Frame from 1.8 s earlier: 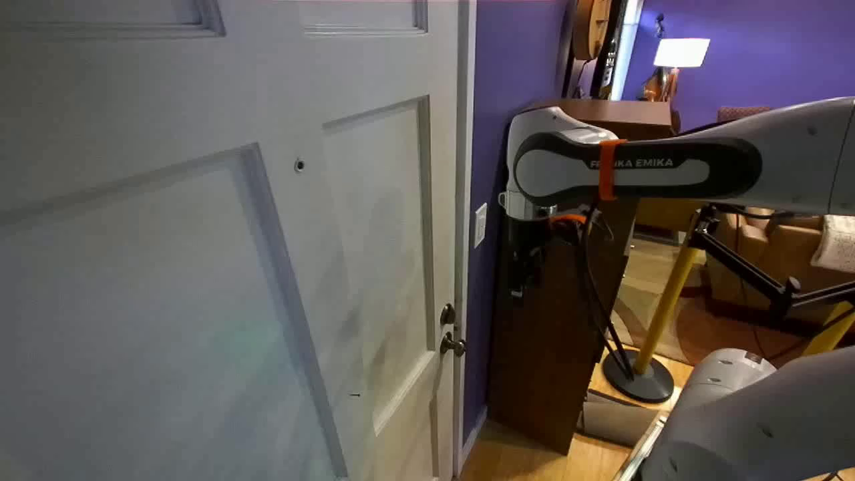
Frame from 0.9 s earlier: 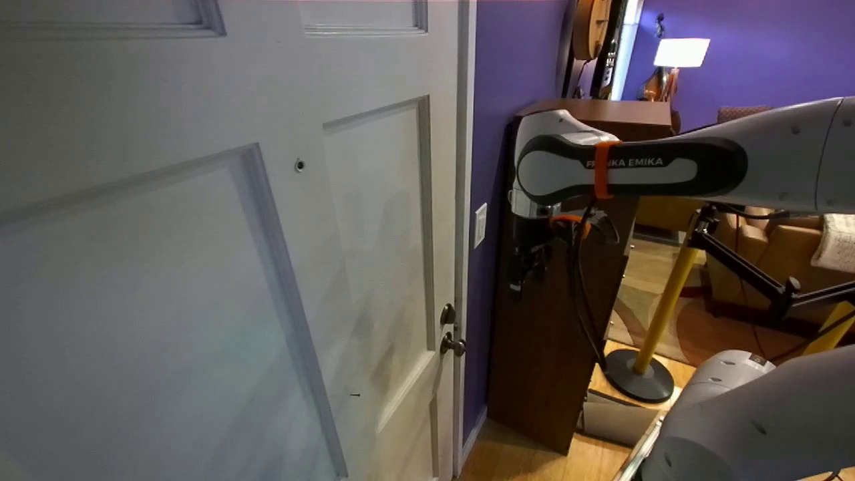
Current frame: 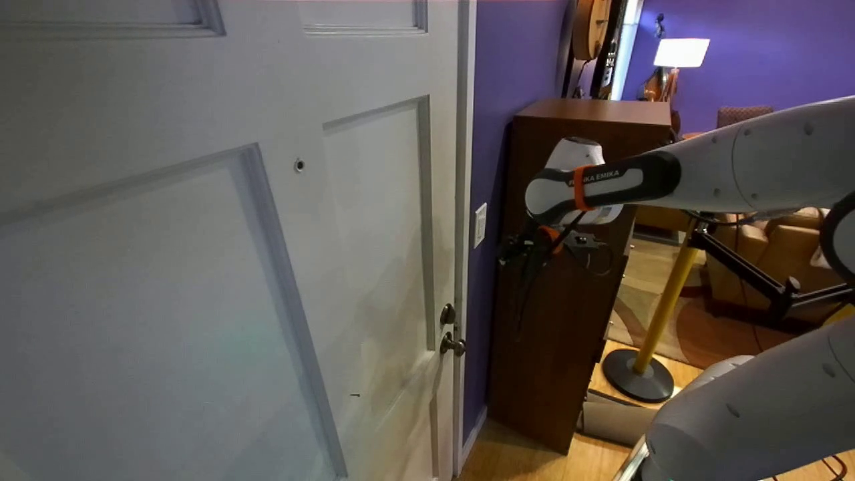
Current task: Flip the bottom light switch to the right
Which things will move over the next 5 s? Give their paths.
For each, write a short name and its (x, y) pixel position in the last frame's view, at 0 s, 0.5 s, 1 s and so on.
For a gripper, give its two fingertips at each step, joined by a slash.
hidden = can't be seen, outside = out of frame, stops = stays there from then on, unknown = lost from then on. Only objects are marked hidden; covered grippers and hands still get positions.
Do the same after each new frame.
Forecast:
gripper: (533, 270)/(503, 270) (524, 273)/(494, 265) (523, 265)/(494, 253) (520, 260)/(500, 245) (505, 246)/(498, 240) (496, 236)/(495, 235) (493, 238)/(493, 238) stops

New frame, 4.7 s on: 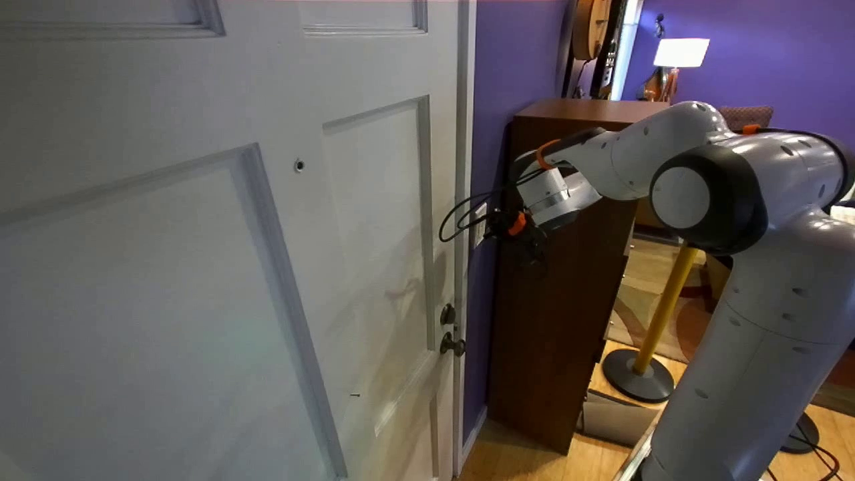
gripper: (485, 236)/(485, 236) (488, 235)/(487, 235) (486, 235)/(485, 235) (483, 235)/(483, 235) (483, 233)/(483, 233) (484, 230)/(484, 230) (486, 225)/(486, 225) (489, 225)/(488, 225) (496, 222)/(491, 218) (511, 224)/(494, 211) (528, 219)/(504, 205)

